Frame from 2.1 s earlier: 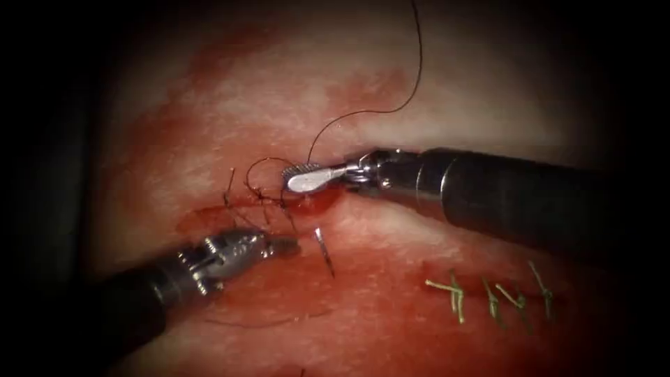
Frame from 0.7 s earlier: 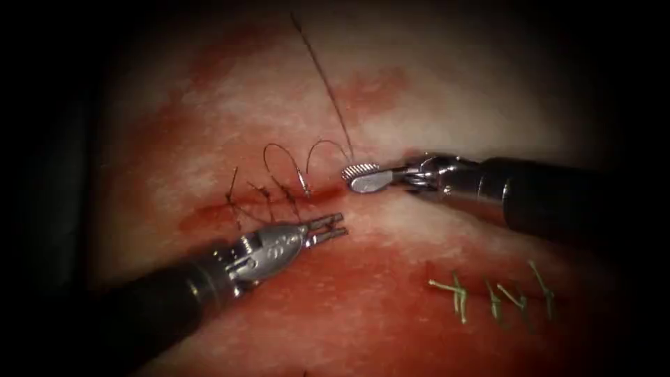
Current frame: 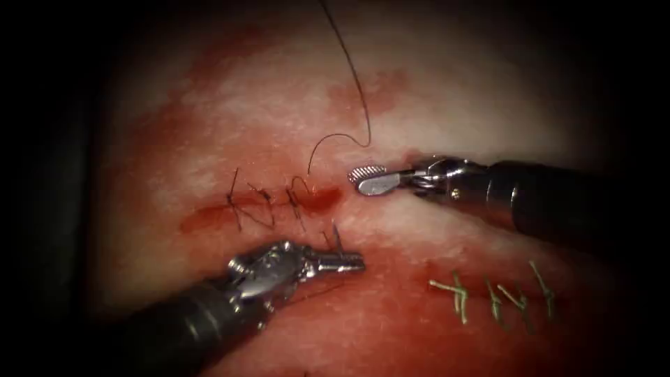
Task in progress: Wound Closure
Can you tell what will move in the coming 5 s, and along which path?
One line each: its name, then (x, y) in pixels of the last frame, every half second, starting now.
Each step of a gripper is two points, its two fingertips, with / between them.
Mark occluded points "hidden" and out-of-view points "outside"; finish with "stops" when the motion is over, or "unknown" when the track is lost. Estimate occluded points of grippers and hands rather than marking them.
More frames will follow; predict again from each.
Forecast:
curved suture needle: (331, 246) (323, 265) (281, 247) (276, 254) (243, 235) (202, 209) (161, 182) (157, 181) (146, 178) (131, 172) (117, 166)
black suture thread: (334, 141) (317, 149) (301, 152) (296, 155) (285, 159) (272, 164) (260, 169) (256, 172) (256, 190) (257, 201) (256, 198)
left gripper: (361, 258)/(364, 265) (352, 280)/(354, 296) (308, 279)/(312, 300) (304, 293)/(309, 313) (269, 274)/(273, 294) (222, 245)/(228, 265) (176, 217)/(182, 237) (173, 217)/(179, 237) (162, 211)/(169, 230) (144, 201)/(151, 220) (125, 191)/(132, 210)
right gripper: (350, 175)/(358, 188) (351, 176)/(359, 191) (321, 199)/(324, 237) (308, 207)/(309, 222) (312, 209)/(313, 229) (319, 210)/(320, 246) (327, 212)/(328, 263) (315, 229)/(316, 249) (310, 294)/(311, 303) (307, 298)/(308, 315) (303, 239)/(303, 269)

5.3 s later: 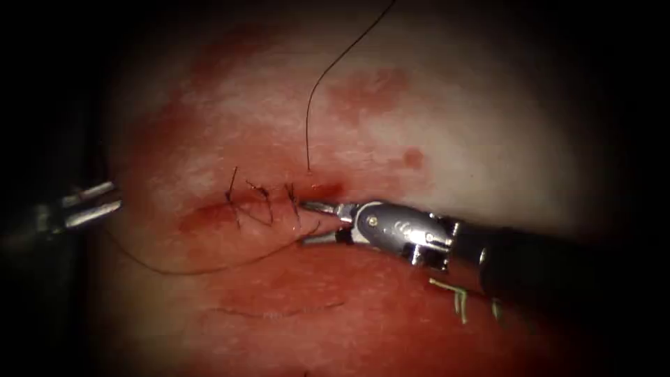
black suture thread: (255, 197) (247, 216) (236, 217) (227, 208) (220, 200) (214, 208) (211, 222) (210, 222) stops
left gripper: (113, 185)/(120, 204) (113, 184)/(120, 203) (113, 183)/(120, 203) (119, 181)/(125, 200) (122, 180)/(129, 199) (121, 181)/(127, 199) (119, 181)/(126, 200) (121, 180)/(127, 198) (121, 180)/(128, 198) (122, 178)/(129, 196) (128, 179)/(135, 197)
right gripper: (300, 204)/(300, 242) (304, 281)/(305, 299) (320, 269)/(322, 309) (330, 222)/(332, 278) (308, 230)/(309, 256) (306, 227)/(308, 256) (332, 180)/(334, 236) (326, 130)/(319, 167) (295, 124)/(292, 136) (295, 130)/(294, 138) (293, 124)/(292, 133)

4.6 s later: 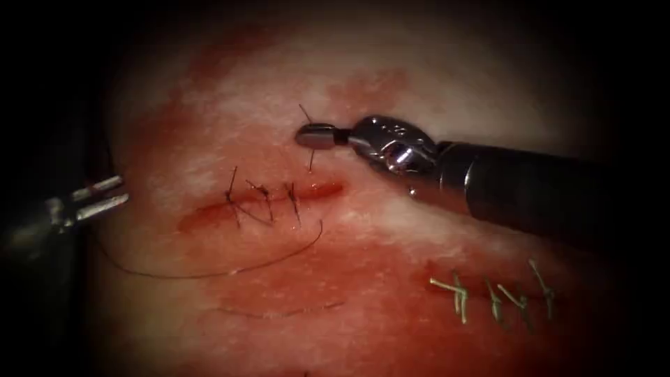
curved suture needle: (109, 156) (114, 156) (210, 146) (211, 145) (211, 145) (213, 143) (214, 140) (216, 138) stops
black suture thread: (207, 222) (205, 218) (191, 239) (191, 236) (191, 234) (198, 235) (207, 237) (216, 239) (221, 240) (224, 242) (216, 244)
left gripper: (122, 178)/(129, 196) (129, 179)/(136, 197) (91, 145)/(141, 249) (112, 214)/(141, 275) (134, 284)/(141, 301) (181, 284)/(184, 292) (234, 265)/(237, 274) (272, 244)/(279, 264) (249, 214)/(276, 284) (242, 190)/(284, 298) (303, 200)/(341, 306)
right gripper: (297, 132)/(296, 139) (292, 121)/(291, 131) (309, 117)/(303, 155) (317, 123)/(312, 161) (325, 128)/(321, 167) (322, 156)/(320, 187) (317, 190)/(317, 209) (319, 214)/(320, 224) (351, 197)/(352, 208) (367, 181)/(369, 202) (378, 152)/(378, 210)

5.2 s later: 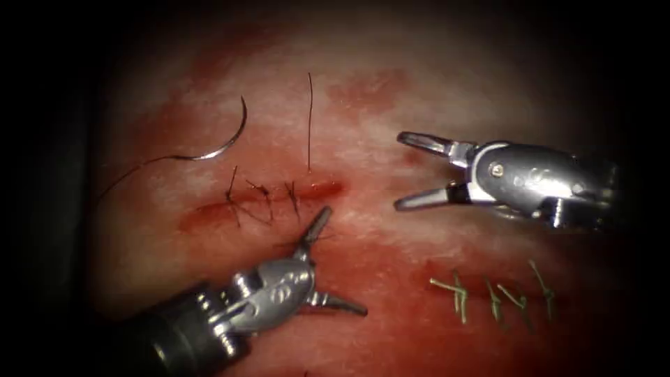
black suture thread: (213, 245) (209, 244) (201, 243) (199, 244) (198, 245) (197, 246) (197, 246) (198, 243) (198, 232) (197, 220) (197, 222)
left gripper: (329, 207)/(366, 312) (311, 204)/(353, 308) (273, 213)/(298, 272) (280, 225)/(284, 236) (253, 214)/(275, 272) (243, 219)/(266, 279) (258, 241)/(261, 251) (270, 231)/(273, 242) (281, 195)/(283, 206) (285, 142)/(287, 152) (294, 161)/(295, 170)
right gripper: (398, 137)/(396, 205) (421, 141)/(417, 206) (403, 148)/(397, 210) (401, 151)/(395, 214) (394, 154)/(388, 216) (392, 156)/(386, 218) (388, 158)/(382, 220) (358, 164)/(355, 225) (299, 171)/(299, 178) (286, 197)/(287, 204) (281, 195)/(282, 202)

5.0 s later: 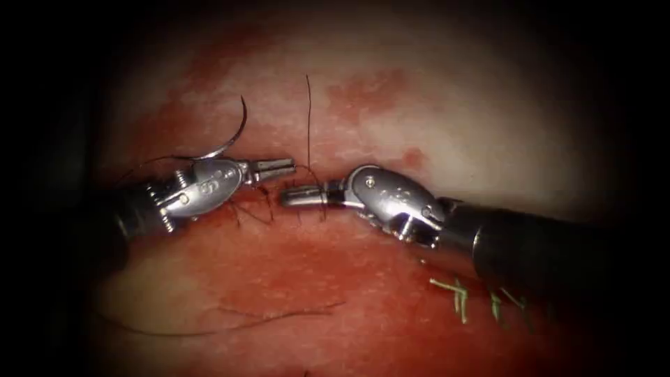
black suture thread: (197, 222) (201, 232) (203, 238) (201, 233) (200, 229) (199, 229) (199, 232) stops
left gripper: (294, 161)/(295, 170) (307, 197)/(308, 206) (316, 213)/(317, 223) (319, 182)/(320, 193) (317, 154)/(318, 165) (310, 156)/(311, 166) (301, 169)/(302, 179) (292, 182)/(293, 192) (302, 189)/(303, 197) (308, 188)/(309, 196) (311, 186)/(312, 194)
right gripper: (281, 195)/(282, 202) (282, 179)/(282, 187) (286, 167)/(282, 193) (285, 170)/(275, 213) (277, 185)/(271, 207) (274, 190)/(272, 198) (275, 187)/(272, 195) (275, 184)/(273, 192) (293, 170)/(290, 179) (295, 163)/(293, 173) (303, 150)/(292, 169)

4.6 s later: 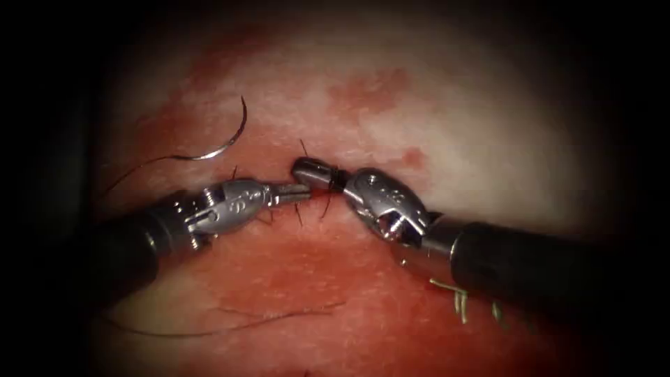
black suture thread: (200, 237) (200, 237) (200, 236) (200, 236) (199, 233) (197, 229) (196, 221) (196, 212) (197, 208) stops
left gripper: (309, 187)/(310, 196) (311, 185)/(312, 194) (312, 183)/(313, 192) (312, 181)/(313, 191) (303, 173)/(304, 182) (288, 159)/(289, 167) (287, 127)/(288, 136) (289, 92)/(290, 100) (291, 73)/(292, 81) (292, 66)/(293, 74) (292, 68)/(293, 76)
right gripper: (295, 162)/(293, 172) (305, 147)/(292, 169) (309, 147)/(294, 169) (307, 148)/(291, 171) (302, 156)/(290, 173) (300, 167)/(295, 175) (302, 186)/(299, 193) (305, 206)/(301, 214) (309, 226)/(305, 234) (313, 246)/(309, 253) (315, 255)/(308, 269)

